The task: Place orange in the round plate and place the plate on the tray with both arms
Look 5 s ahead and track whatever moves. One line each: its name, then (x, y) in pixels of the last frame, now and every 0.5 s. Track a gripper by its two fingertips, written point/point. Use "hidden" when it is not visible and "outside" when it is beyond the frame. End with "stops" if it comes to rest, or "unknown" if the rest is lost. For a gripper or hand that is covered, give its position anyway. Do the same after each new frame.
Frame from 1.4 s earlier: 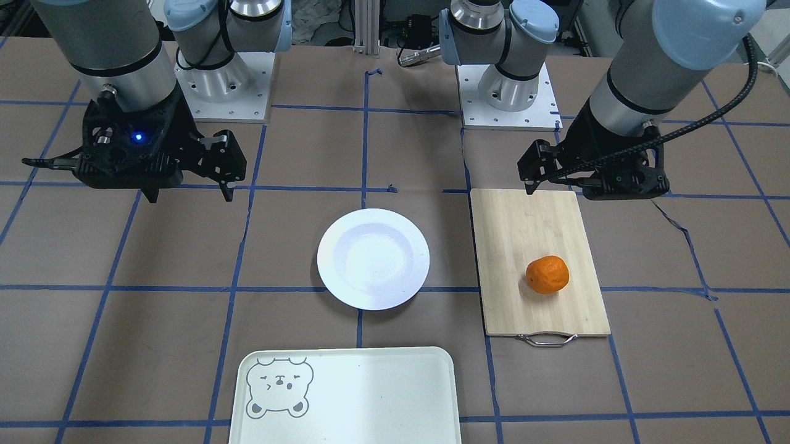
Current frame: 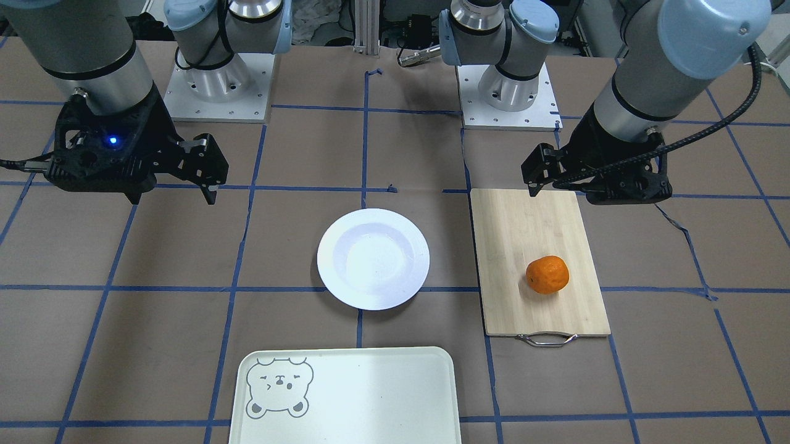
orange: (547, 274) (547, 274) (547, 274) (547, 274) (547, 274) (547, 274) (547, 274) (542, 275) (533, 278) (524, 281) (485, 274)
robot's left gripper: (589, 189)/(533, 191) (589, 188)/(534, 190) (590, 189)/(534, 191) (590, 191)/(535, 194) (605, 209)/(551, 215) (601, 233)/(552, 241) (585, 246)/(544, 263) (573, 261)/(535, 279) (567, 265)/(531, 281) (565, 271)/(538, 287) (479, 266)/(450, 283)

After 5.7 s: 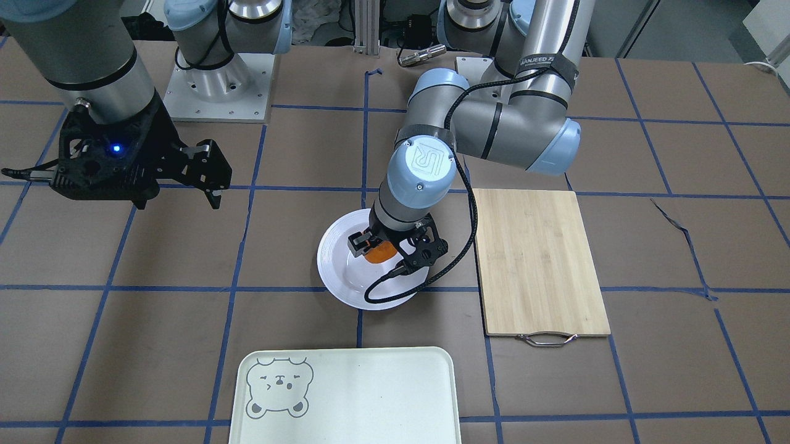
orange: (379, 249) (369, 253) (364, 256) (372, 257) (378, 258) (378, 258) (378, 258) (381, 260) (393, 269) (395, 308) (390, 366)
white round plate: (373, 258) (373, 258) (373, 258) (373, 258) (373, 258) (373, 258) (373, 258) (373, 260) (376, 268) (373, 305) (367, 360)
robot's left gripper: (395, 233)/(366, 250) (407, 242)/(365, 260) (509, 270)/(463, 286) (585, 264)/(539, 281) (583, 237)/(532, 245) (562, 216)/(509, 213) (572, 194)/(518, 194) (572, 189)/(517, 189) stops
robot's right gripper: (216, 205)/(148, 205) (219, 209)/(153, 209) (257, 221)/(199, 226) (300, 242)/(252, 248) (325, 255)/(286, 263) (350, 255)/(313, 261) (353, 255)/(320, 261) (353, 256)/(334, 259) (346, 262)/(343, 262) (335, 286)/(332, 287) (327, 371)/(325, 370)

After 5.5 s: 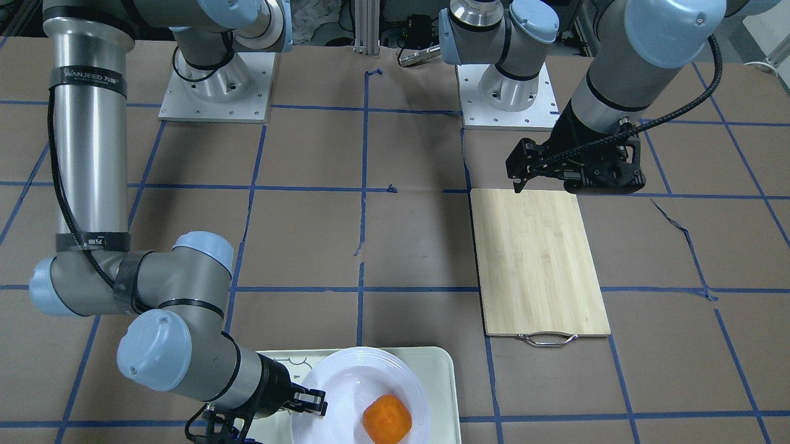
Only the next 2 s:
orange: (386, 419) (370, 418) (362, 423) (359, 433) (358, 439)
robot's right gripper: (325, 408)/(321, 407) (317, 419)/(292, 412) (272, 408)/(216, 403) (236, 261)/(167, 261) (237, 171)/(171, 171)

